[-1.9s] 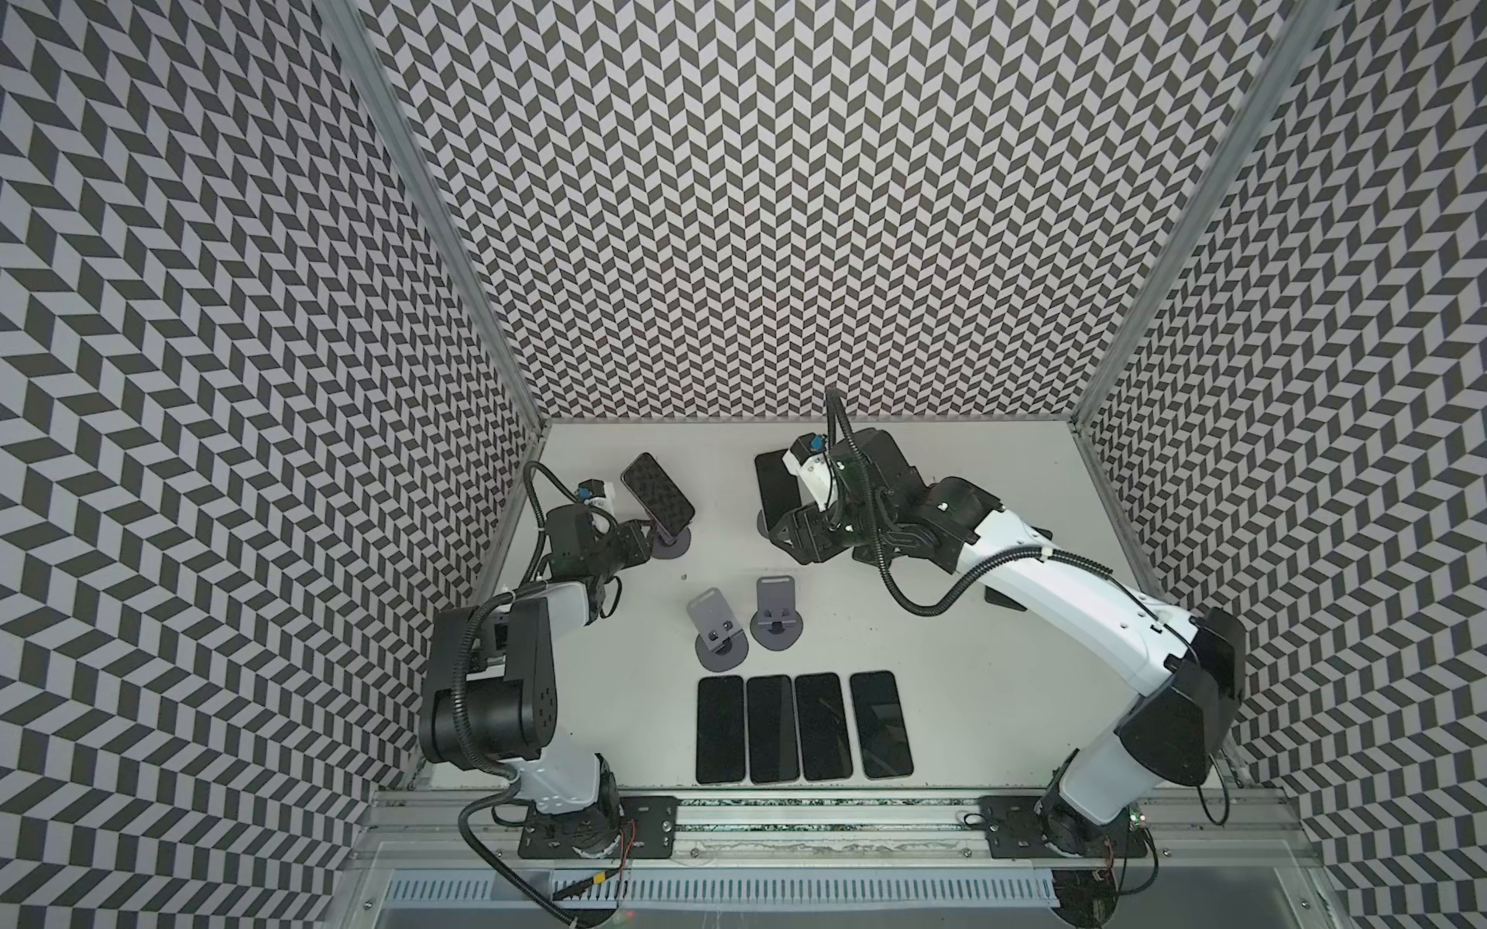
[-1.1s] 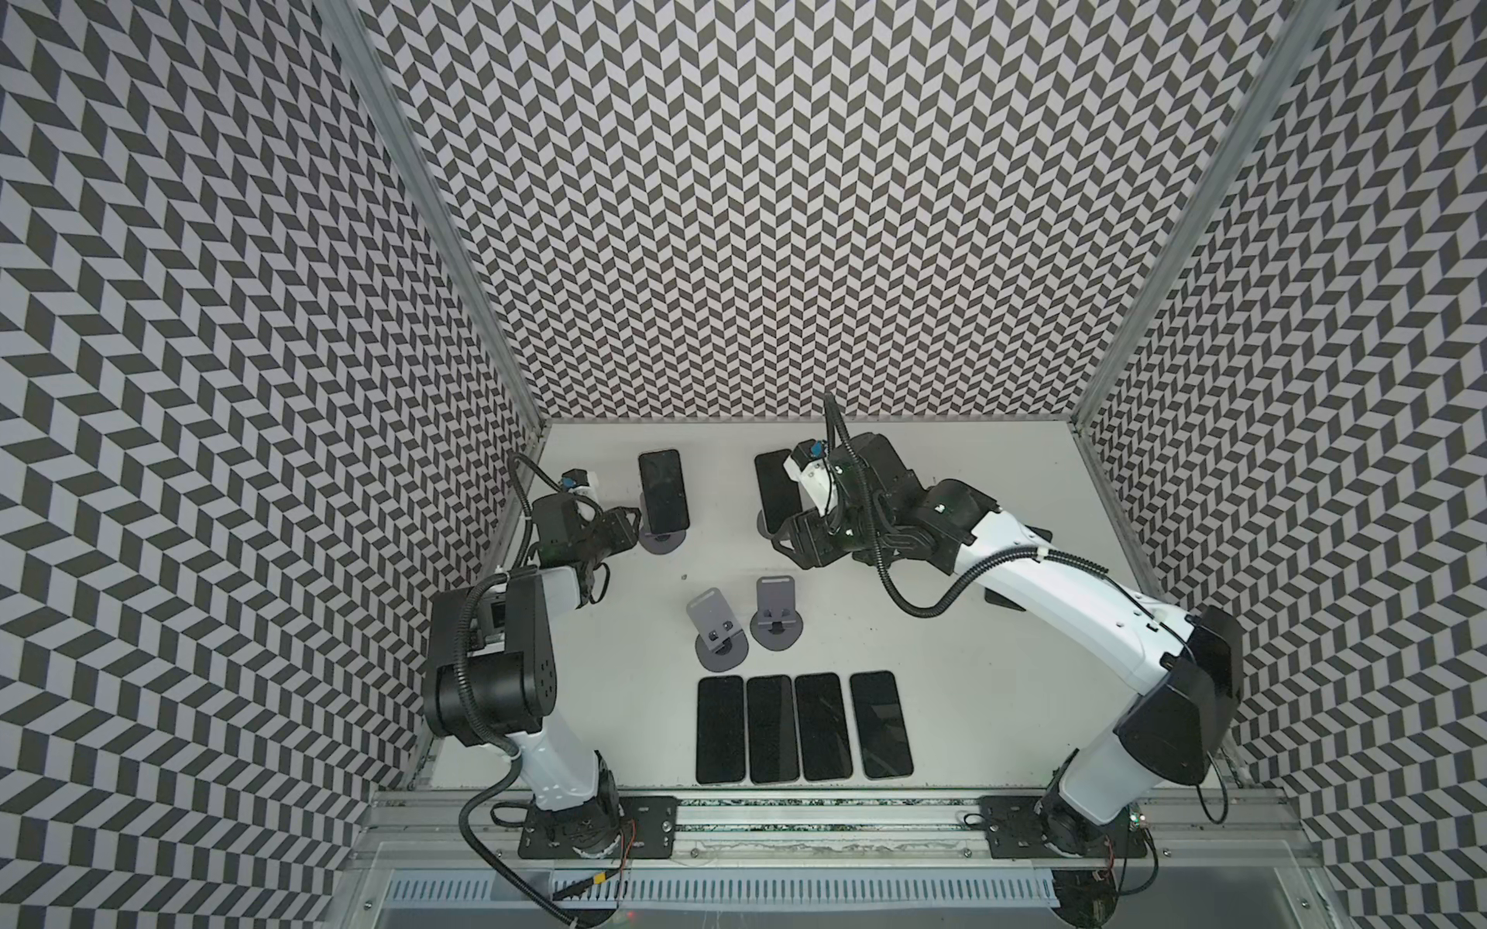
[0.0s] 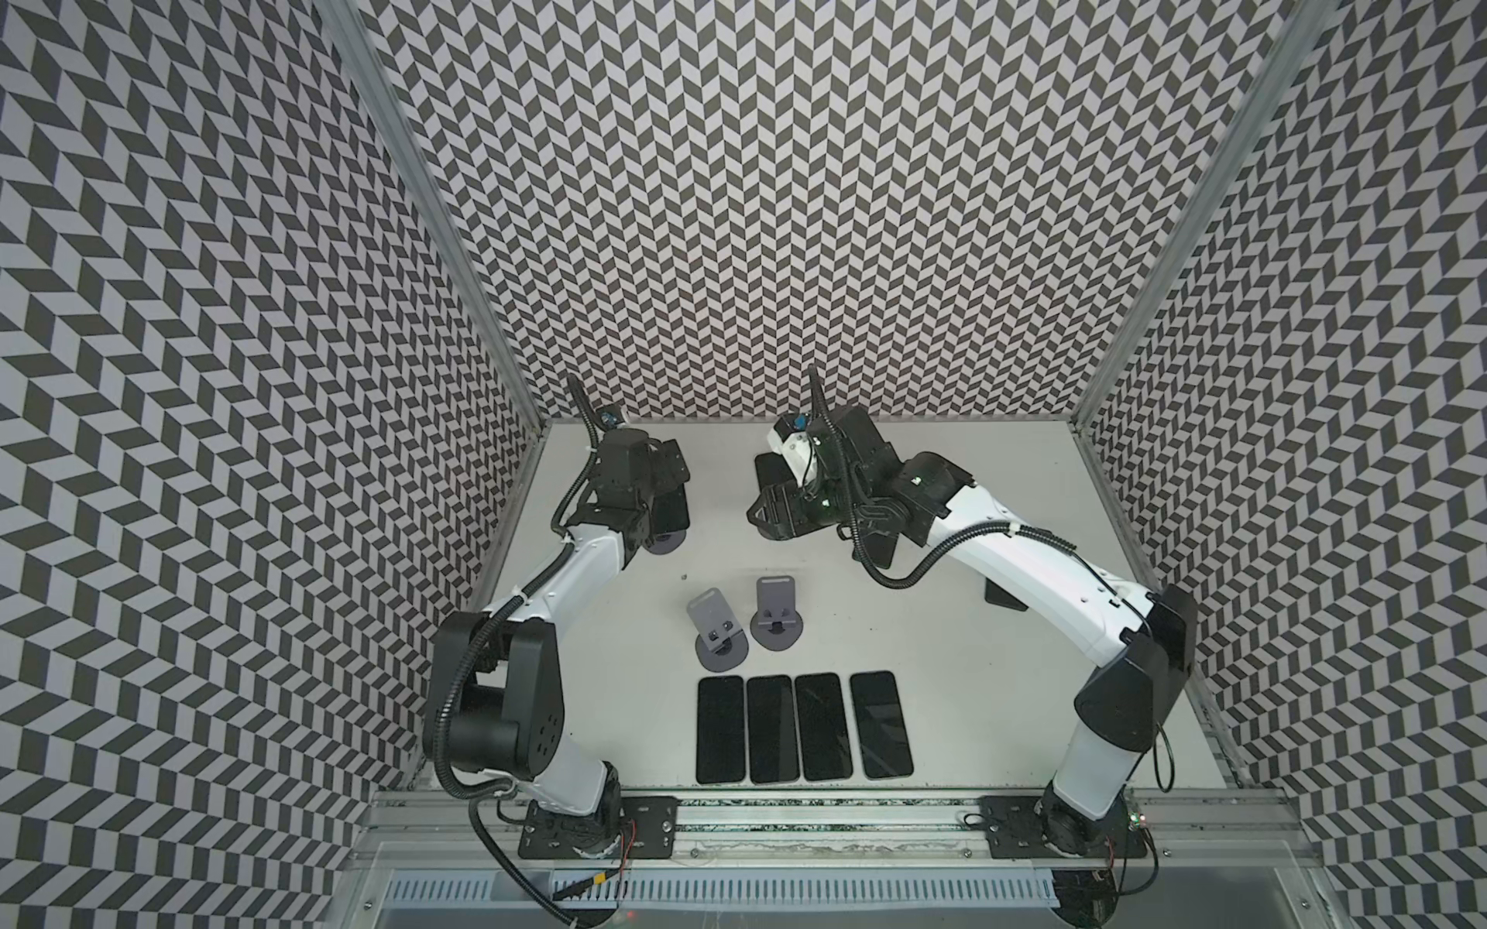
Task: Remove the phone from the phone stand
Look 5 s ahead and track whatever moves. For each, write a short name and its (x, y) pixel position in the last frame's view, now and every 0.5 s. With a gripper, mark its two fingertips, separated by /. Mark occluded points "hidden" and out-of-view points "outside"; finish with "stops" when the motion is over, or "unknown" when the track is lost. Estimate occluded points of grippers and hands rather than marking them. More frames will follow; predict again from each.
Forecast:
left gripper: (658, 458)/(690, 476) (656, 468)/(697, 480) (655, 477)/(701, 484) (652, 482)/(697, 486) (648, 486)/(697, 491) stops

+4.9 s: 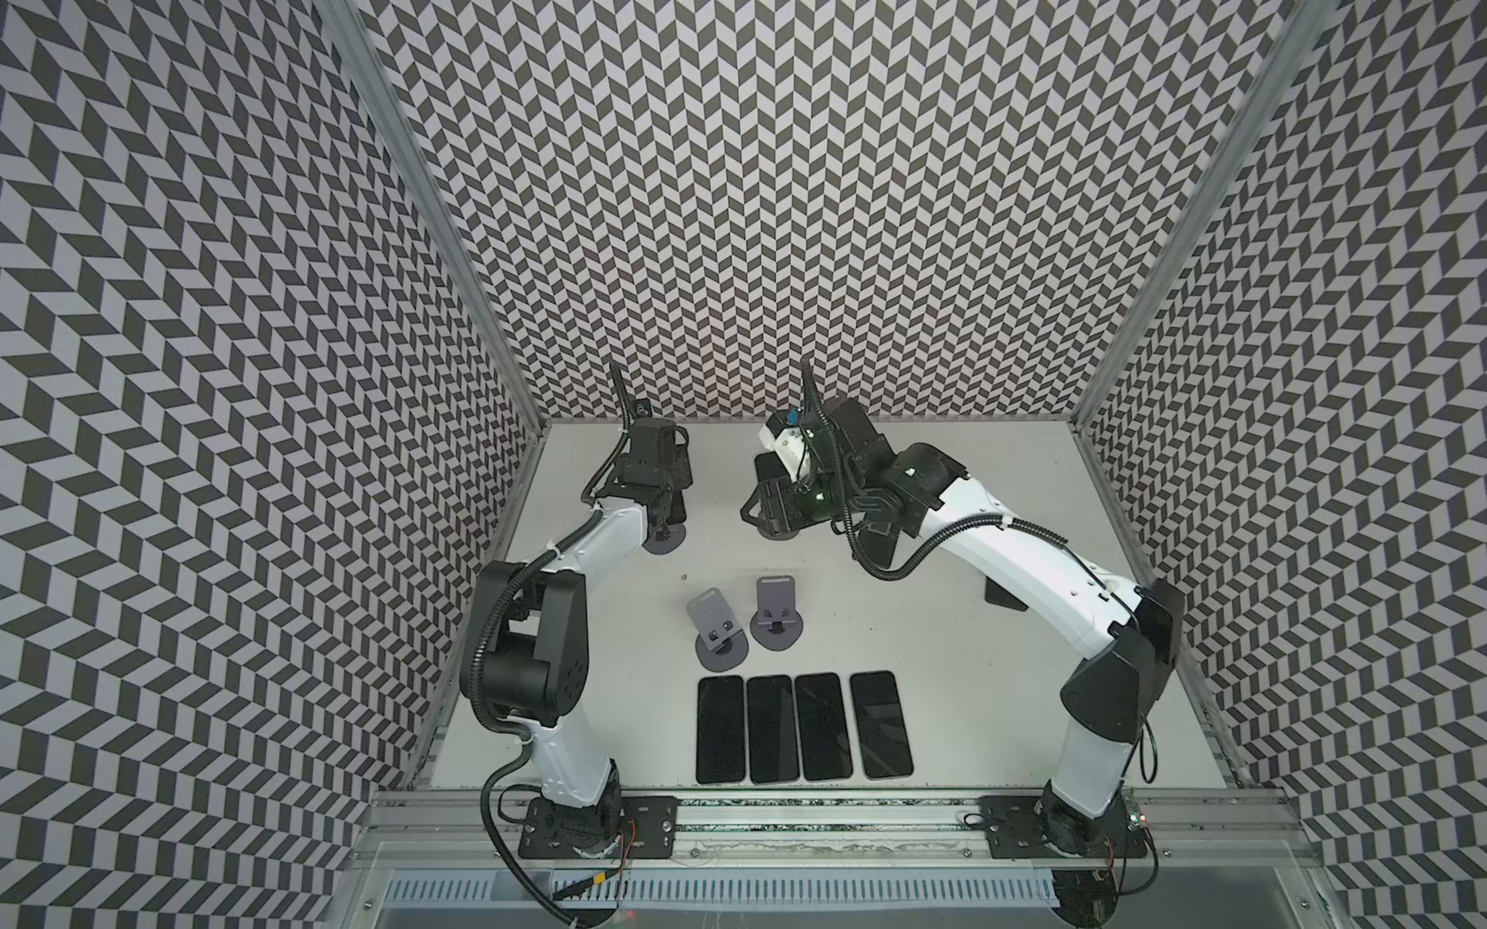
black phone: (662, 483) (662, 483) (655, 472) (646, 505) (638, 539) (640, 579) (644, 620) (648, 661) (663, 697) (666, 715) (667, 725)
left gripper: (639, 485)/(688, 483) (637, 485)/(685, 483) (632, 474)/(681, 472) (623, 507)/(671, 502) (615, 539)/(661, 532) (616, 574)/(664, 566) (619, 610)/(668, 600) (622, 646)/(673, 634) (638, 679)/(691, 669) (639, 694)/(696, 688) (639, 702)/(698, 700)
right gripper: (741, 513)/(760, 488) (739, 513)/(757, 488) (737, 513)/(755, 488) (744, 525)/(761, 500) (752, 537)/(766, 512) (756, 548)/(770, 522) (760, 558)/(774, 532) (764, 568)/(778, 542) stops

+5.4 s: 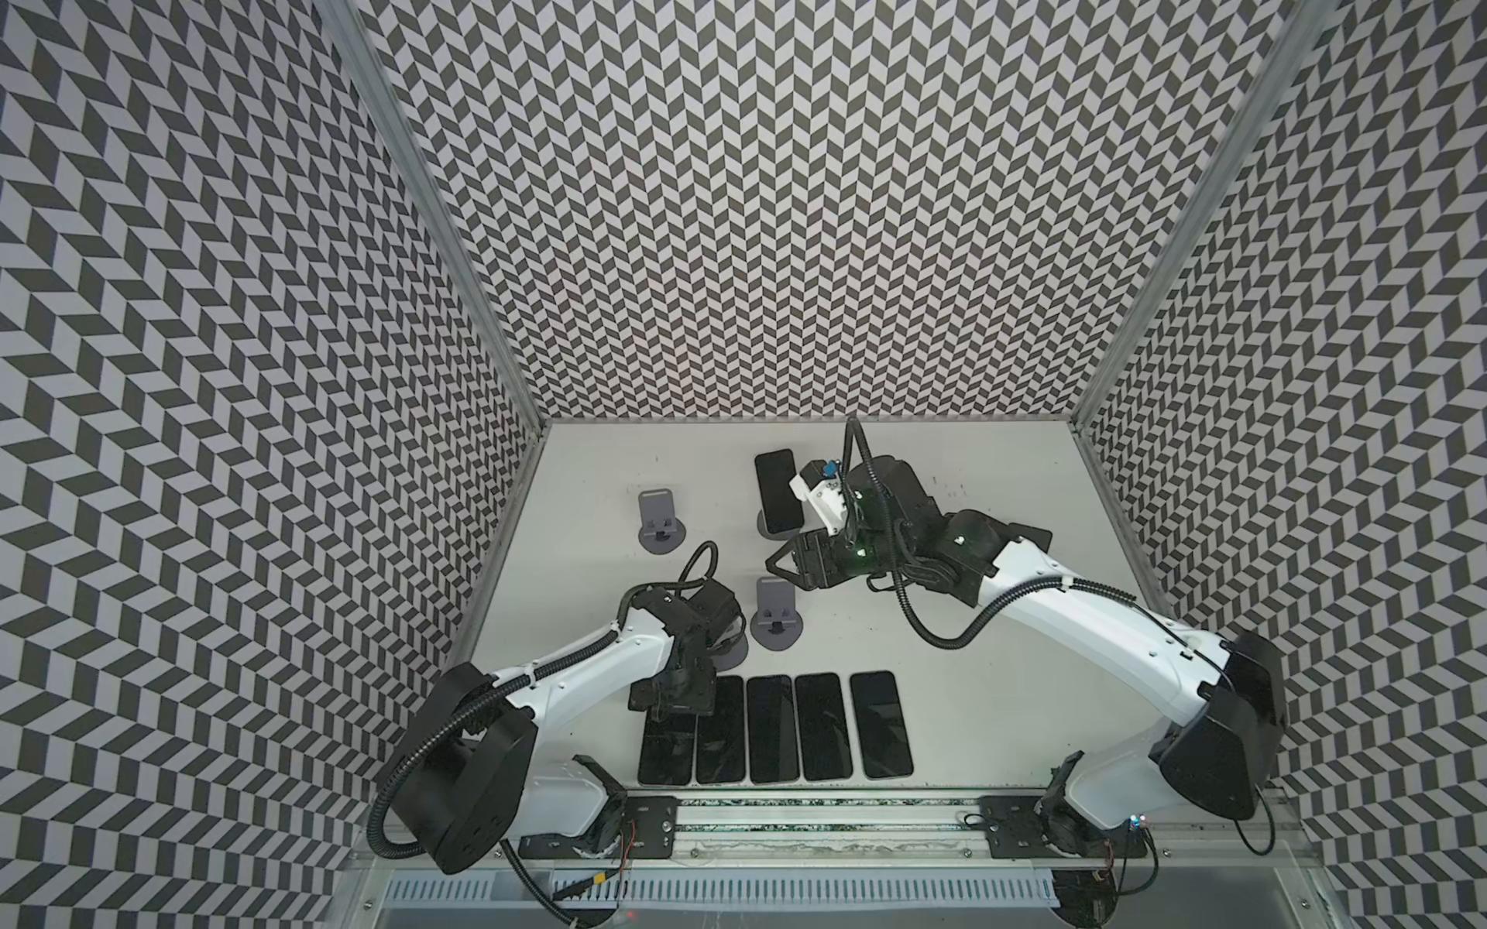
black phone: (669, 734) (668, 732) (667, 730) (663, 721) (653, 700) (643, 679) stops
left gripper: (641, 708)/(702, 708) (640, 707)/(701, 706) (640, 705)/(700, 703) (635, 696)/(695, 693) (624, 676)/(683, 671) (613, 656)/(671, 650) (605, 648)/(670, 639) (599, 650)/(675, 639) (591, 636)/(670, 623) (586, 611)/(660, 596) (605, 523)/(648, 543)
right gripper: (767, 569)/(783, 543) (770, 565)/(787, 541) (774, 562)/(790, 538) (776, 560)/(792, 536) (776, 560)/(792, 536) (776, 560)/(792, 536) (776, 557)/(792, 535) (778, 546)/(792, 525) (778, 530)/(791, 510) (778, 518)/(790, 501) (789, 500)/(801, 484)

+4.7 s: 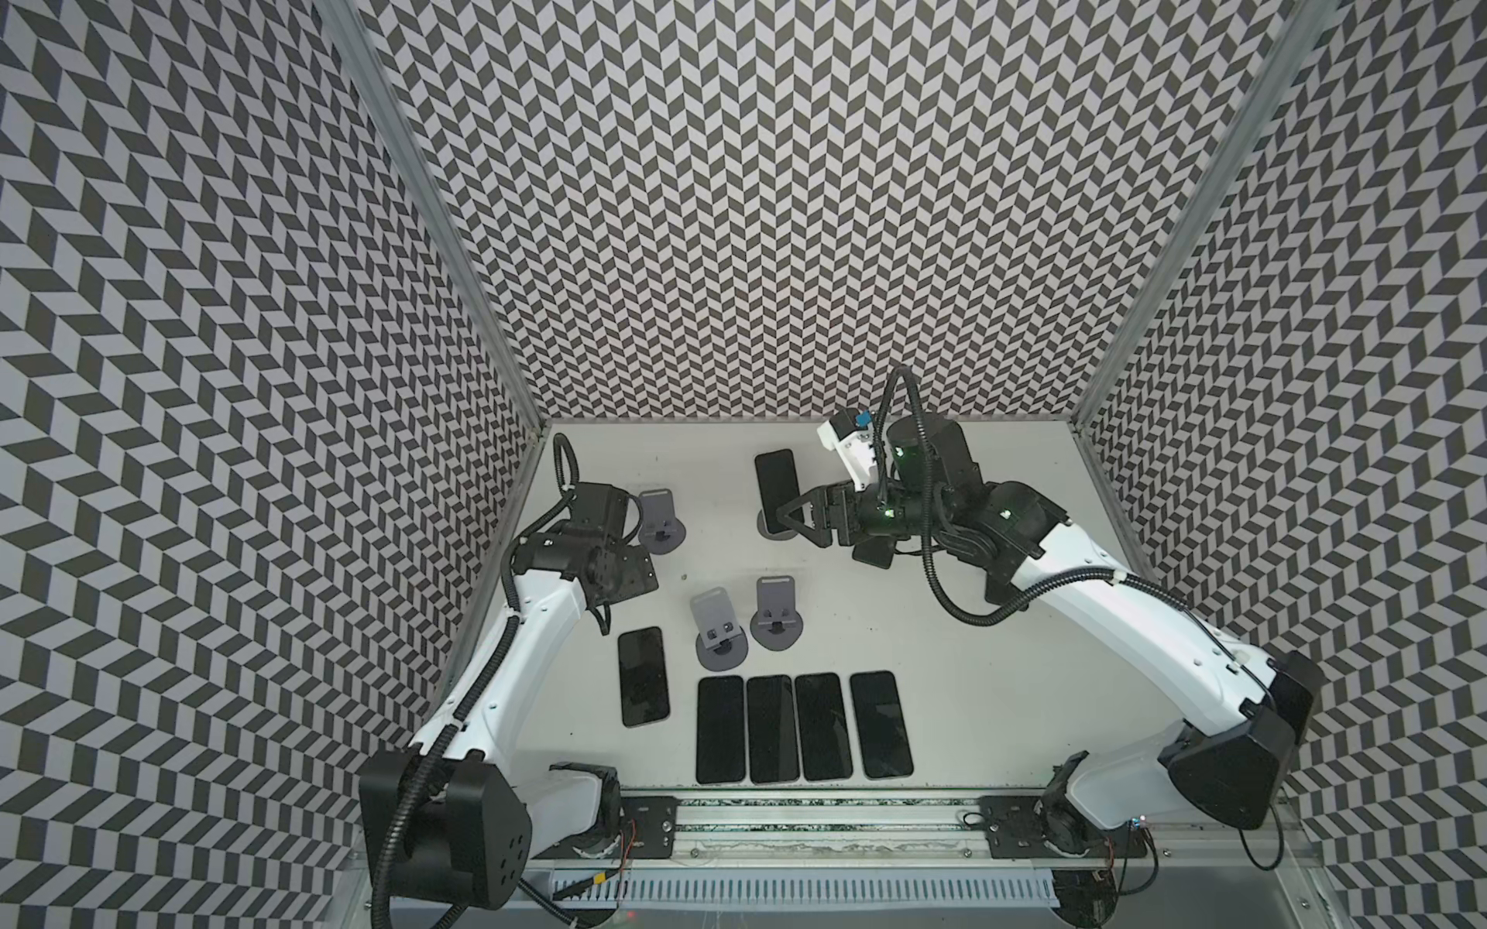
left gripper: (585, 599)/(655, 583) (618, 471)/(644, 516) (632, 476)/(648, 527) (648, 485)/(651, 548) (658, 516)/(651, 581) (635, 531)/(675, 578) (628, 532)/(701, 565) (648, 527)/(718, 562) (656, 522)/(724, 556) stops
right gripper: (778, 516)/(790, 499) (797, 490)/(808, 474) (788, 453)/(802, 434) (781, 430)/(795, 411) (776, 427)/(790, 408) (763, 451)/(772, 429) (755, 463)/(760, 438) (755, 460)/(757, 432) stops

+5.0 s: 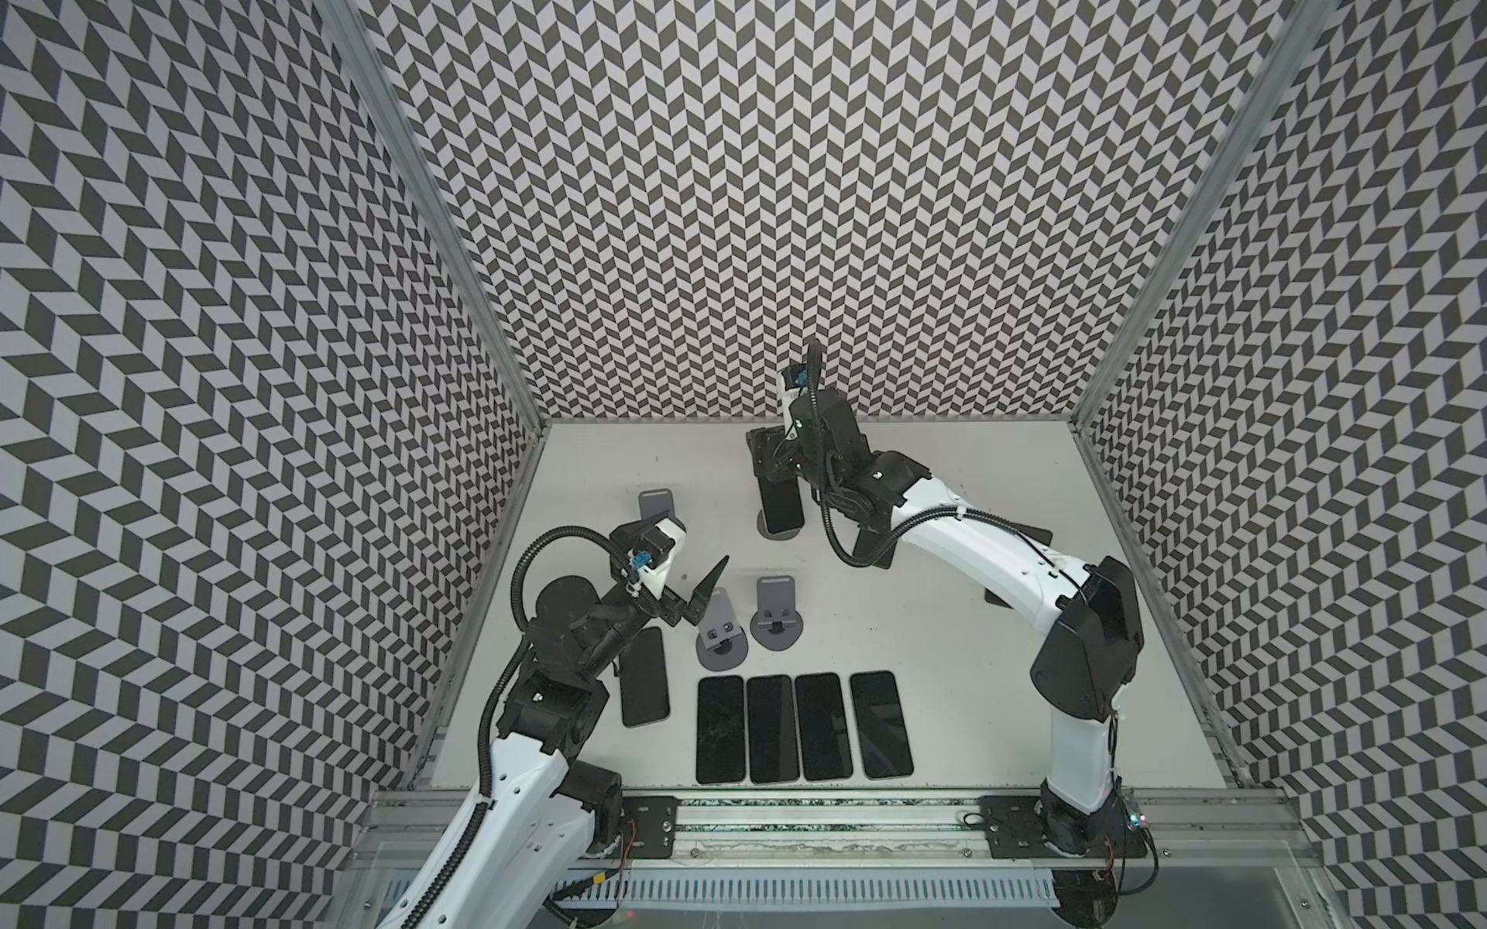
left gripper: (658, 520)/(730, 555) (641, 513)/(718, 546) (623, 523)/(704, 541) (622, 519)/(703, 538) (625, 512)/(704, 533) (621, 514)/(702, 533) (617, 521)/(698, 537) stops
right gripper: (753, 458)/(750, 430) (755, 458)/(753, 427) (743, 483)/(746, 451) (745, 485)/(752, 452) (751, 481)/(766, 449) (753, 482)/(775, 454) (751, 489)/(784, 466) (750, 495)/(791, 476) (750, 499)/(796, 484) stops

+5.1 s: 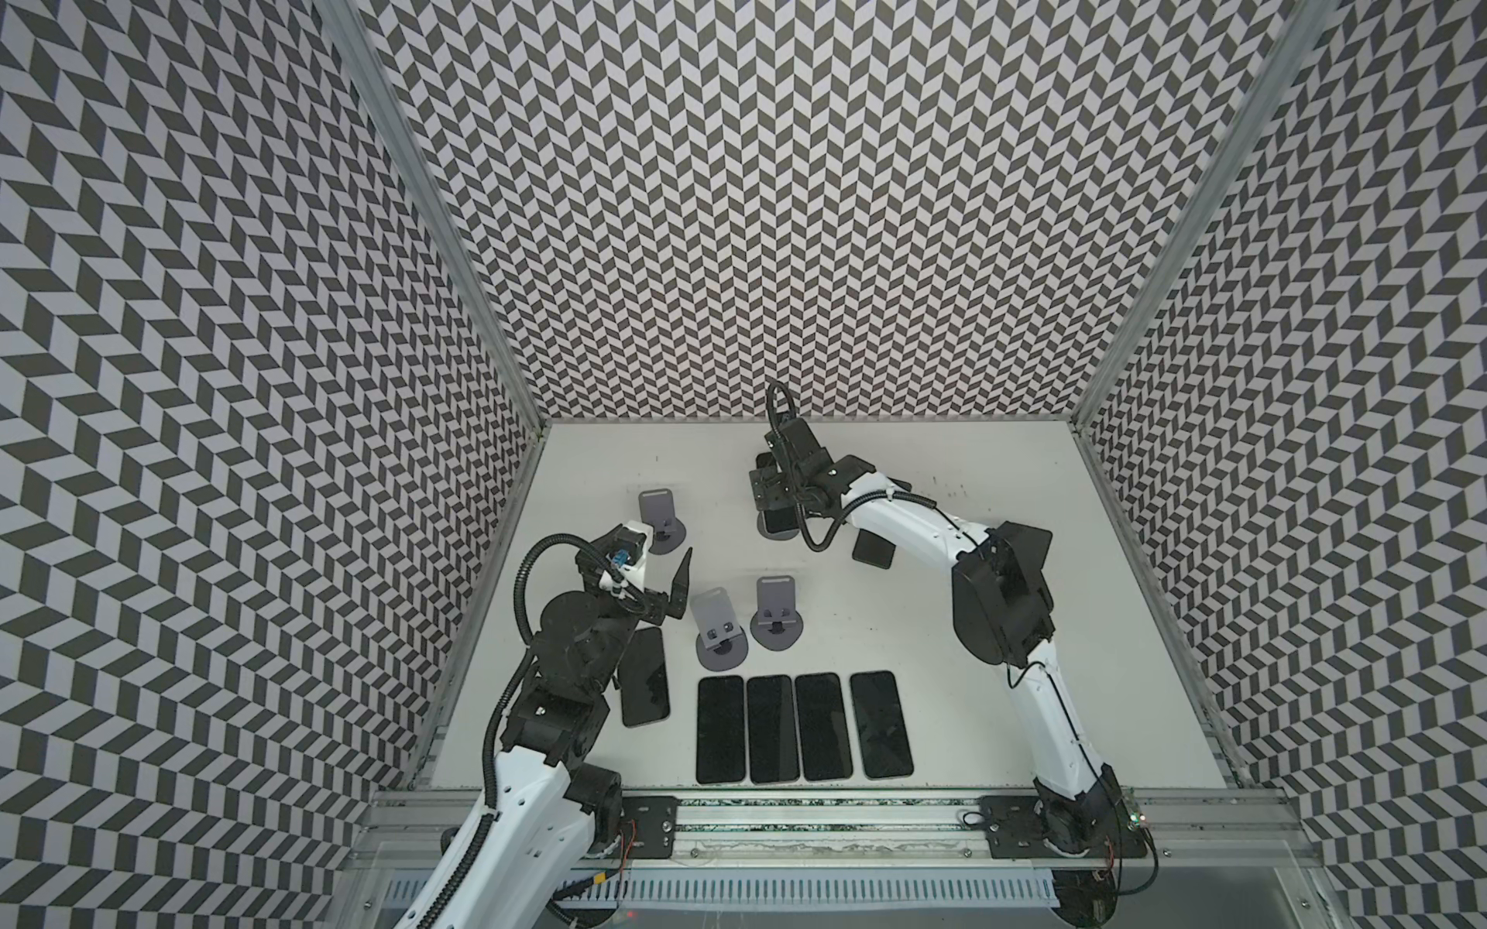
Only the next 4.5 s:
black phone: (778, 490) (778, 490) (778, 490) (778, 490) (778, 484) (778, 477) (779, 467) (788, 451) (819, 459) (868, 467)
left gripper: (618, 525)/(690, 546) (618, 529)/(690, 552) (618, 531)/(688, 554) (616, 532)/(686, 555) (616, 529)/(686, 552) (617, 525)/(687, 549) (620, 517)/(690, 541) (638, 492)/(707, 522) (671, 469)/(736, 506) (737, 457)/(794, 506)
right gripper: (755, 499)/(802, 490) (755, 501)/(802, 494) (755, 502)/(802, 495) (757, 500)/(802, 495) (757, 494)/(802, 489) (757, 486)/(802, 482) (759, 475)/(803, 470) (765, 456)/(811, 453) (796, 462)/(843, 461) (844, 467)/(891, 471)

